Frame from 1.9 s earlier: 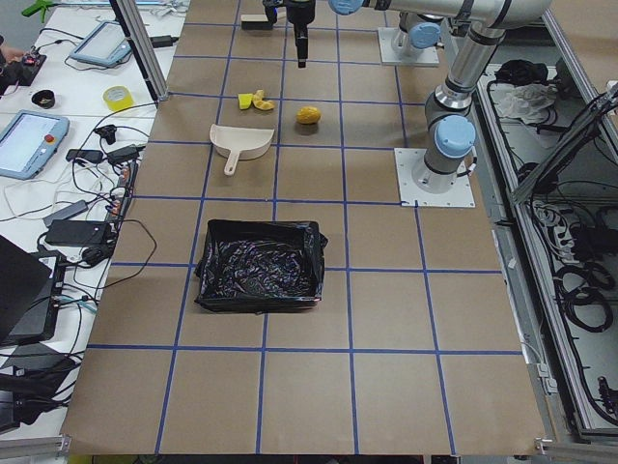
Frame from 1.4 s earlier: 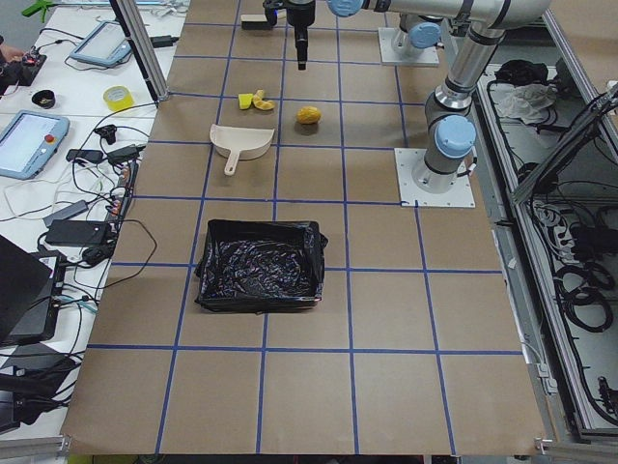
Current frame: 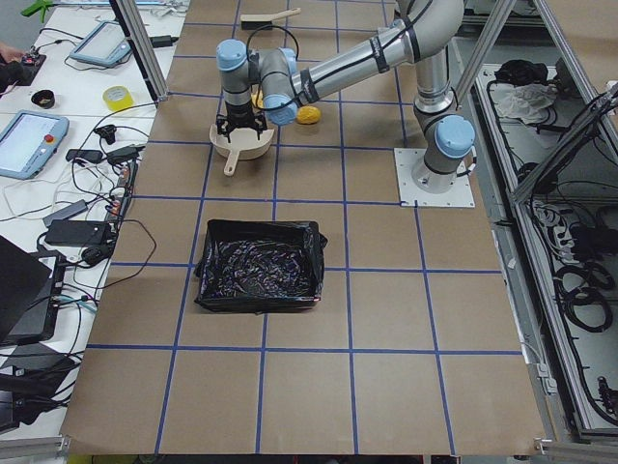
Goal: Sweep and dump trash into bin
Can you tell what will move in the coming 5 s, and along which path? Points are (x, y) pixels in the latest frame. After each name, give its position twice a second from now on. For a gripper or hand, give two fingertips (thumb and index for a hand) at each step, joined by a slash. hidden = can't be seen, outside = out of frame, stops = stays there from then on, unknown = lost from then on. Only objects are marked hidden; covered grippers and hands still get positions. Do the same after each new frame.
hand brush with black bristles: (264, 20) (264, 20) (264, 20) (264, 20) (264, 20) (264, 20) (263, 21) (260, 24) (258, 27) (261, 43) (264, 59)
robot's left gripper: (232, 142)/(259, 139) (216, 152)/(242, 152) (223, 159)/(248, 158) (229, 162)/(254, 160) (234, 163)/(250, 162) (240, 163)/(244, 163) stops
robot's right gripper: outside (288, 5)/outside (288, 18)/(287, 8) (289, 23)/(289, 13) (289, 23)/(289, 16) (289, 23)/(288, 16) (289, 21)/(289, 19) (286, 18)/(287, 15) (282, 30)/(283, 26) (285, 52)/(286, 48) (292, 69)/(292, 65)

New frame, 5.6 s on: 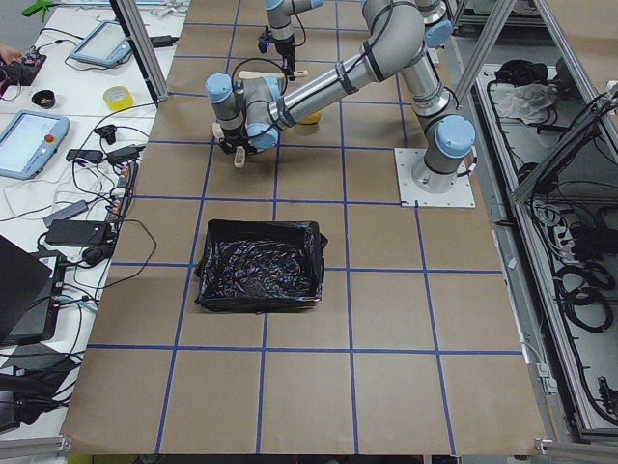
beige dustpan: (243, 137) (243, 137) (243, 137) (244, 137) (244, 137) (244, 136) (255, 137) (270, 137) (283, 139) (293, 141) (294, 141)
hand brush with black bristles: (267, 78) (264, 90) (260, 101) (259, 100) (259, 94) (259, 89) (272, 86) (290, 82) (307, 84) (320, 91) (318, 98)
robot's left gripper: (244, 158)/(246, 158) (244, 158)/(247, 157) (244, 157)/(247, 157) (244, 158)/(246, 157) (244, 157)/(246, 157) (244, 157)/(247, 157) (254, 158)/(256, 157) (266, 156)/(268, 156) (282, 158)/(284, 158) (295, 163)/(297, 162) (299, 162)/(302, 162)
robot's right gripper: (293, 84)/(294, 80) (289, 102)/(291, 98) (281, 118)/(284, 114) (282, 132)/(284, 128) (281, 125)/(283, 121) (278, 99)/(281, 95) (286, 79)/(288, 75) (310, 80)/(312, 76) (334, 98)/(336, 93) (344, 107)/(346, 102) (339, 118)/(341, 113)

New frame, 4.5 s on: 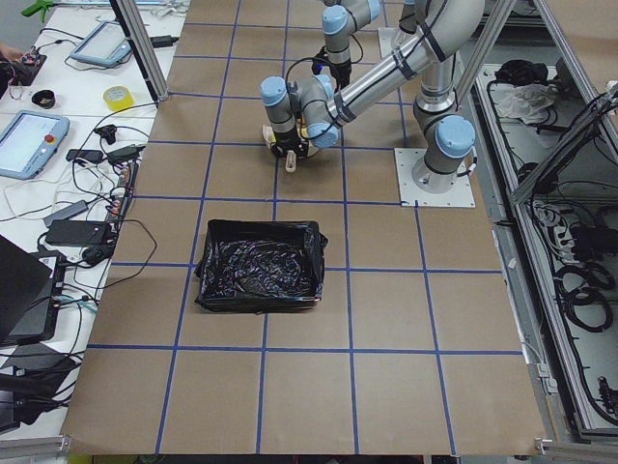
beige dustpan: (293, 141) (294, 141) (295, 141) (296, 140) (296, 141) (292, 142) (281, 140) (269, 140) (270, 167) (271, 194) (272, 222)
hand brush with black bristles: (321, 91) (318, 98) (315, 105) (312, 112) (306, 102) (296, 83) (275, 43) (254, 4) (256, 9) (258, 13) (260, 17)
yellow sponge piece: hidden hidden hidden hidden hidden (278, 138) hidden hidden hidden (265, 218) (266, 232)
orange potato-shaped lump: hidden hidden hidden hidden hidden hidden hidden (252, 130) (251, 159) (250, 188) (250, 217)
robot's left gripper: (294, 163)/(296, 162) (299, 162)/(302, 162) (299, 162)/(302, 162) (298, 162)/(301, 162) (297, 164)/(299, 163) (294, 164)/(296, 164) (290, 167)/(293, 166) (279, 162)/(281, 162) (280, 173)/(283, 172) (293, 212)/(295, 210) (303, 254)/(306, 251)
robot's right gripper: (344, 106)/(346, 101) (340, 116)/(342, 112) (332, 126)/(334, 122) (330, 126)/(333, 122) (330, 114)/(333, 109) (313, 83)/(315, 79) (289, 39)/(292, 35) (279, 11)/(281, 7) (279, 9)/(280, 6) (282, 16)/(283, 13) (284, 21)/(284, 18)

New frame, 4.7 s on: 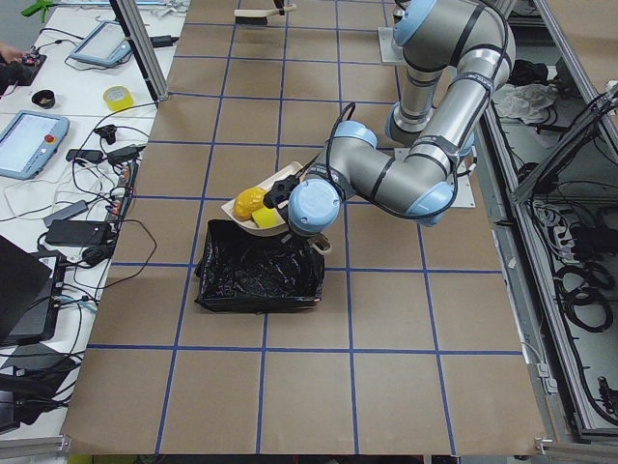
beige dustpan: (271, 206) (273, 236) (275, 253) (278, 262) (277, 264) (276, 267) (270, 264) (264, 247) (258, 206) (252, 168) (246, 140)
yellow sponge piece: (265, 218) (267, 245) (266, 259) (265, 263) (265, 263) (265, 263) (256, 277) (246, 290) stops
curved pale yellow peel: hidden hidden hidden (306, 244) (304, 248) (301, 253) hidden hidden hidden (297, 256) (297, 256)
orange potato-shaped lump: (249, 202) (250, 230) (253, 246) (255, 252) stops
robot's left gripper: (300, 233)/(303, 231) (303, 267)/(306, 264) (301, 280)/(304, 278) (296, 285)/(299, 284) (288, 286)/(292, 285) (279, 287)/(283, 286) (268, 282)/(272, 282) (262, 269)/(266, 269) (256, 237)/(260, 237) (252, 196)/(255, 196) (248, 164)/(251, 164)
robot's right gripper: (283, 19)/(284, 16) (284, 22)/(285, 19) (284, 22)/(285, 19) (285, 23)/(285, 20) (285, 23)/(285, 20) (284, 23)/(285, 20) (281, 20)/(283, 10) (281, 3)/outside outside outside outside

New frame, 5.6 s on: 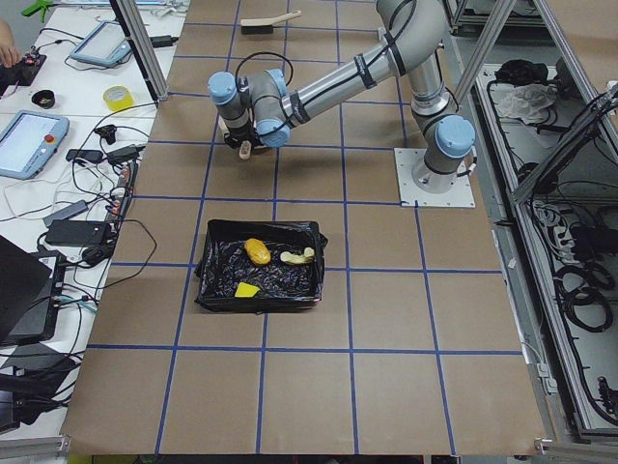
beige dustpan: (251, 126) (247, 132) (243, 137) stops
human hand: (17, 59)/(11, 66) (15, 61)/(18, 63) (12, 63)/(25, 60) (8, 55)/(14, 57) (3, 55)/(5, 61) outside outside outside (5, 60)/(11, 63) stops
robot's left gripper: (250, 151)/(253, 151) (239, 154)/(242, 154) (241, 158)/(244, 158) (233, 154)/(247, 154) (238, 132)/(252, 129) (255, 102)/(271, 94) (273, 80)/(287, 65) (283, 79)/(292, 62) (285, 77)/(290, 59) stops

